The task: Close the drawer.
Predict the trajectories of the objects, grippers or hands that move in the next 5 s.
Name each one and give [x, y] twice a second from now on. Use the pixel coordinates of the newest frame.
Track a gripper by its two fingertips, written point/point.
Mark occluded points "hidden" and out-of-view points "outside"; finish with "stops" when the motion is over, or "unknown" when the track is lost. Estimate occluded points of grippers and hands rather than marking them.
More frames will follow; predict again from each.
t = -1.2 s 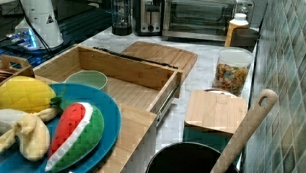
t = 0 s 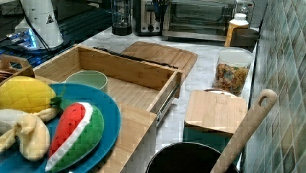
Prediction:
wooden drawer with black handle: [108, 86] [108, 86] [108, 86] [108, 86] [106, 88] [103, 90] [101, 92] [87, 106] [72, 120] [68, 124] [67, 125]
light green bowl: [86, 86] [86, 86] [86, 86] [86, 86] [83, 88] [81, 89] [79, 91] hidden hidden hidden hidden
black robot gripper: [157, 21]/[160, 21] [157, 30]/[160, 31] [157, 40]/[160, 40] [155, 48]/[159, 49] [147, 54]/[151, 55] [139, 59]/[143, 60] [131, 65]/[135, 66] [118, 78]/[122, 79] [104, 92]/[108, 93] [98, 96]/[103, 97] [97, 97]/[102, 98]

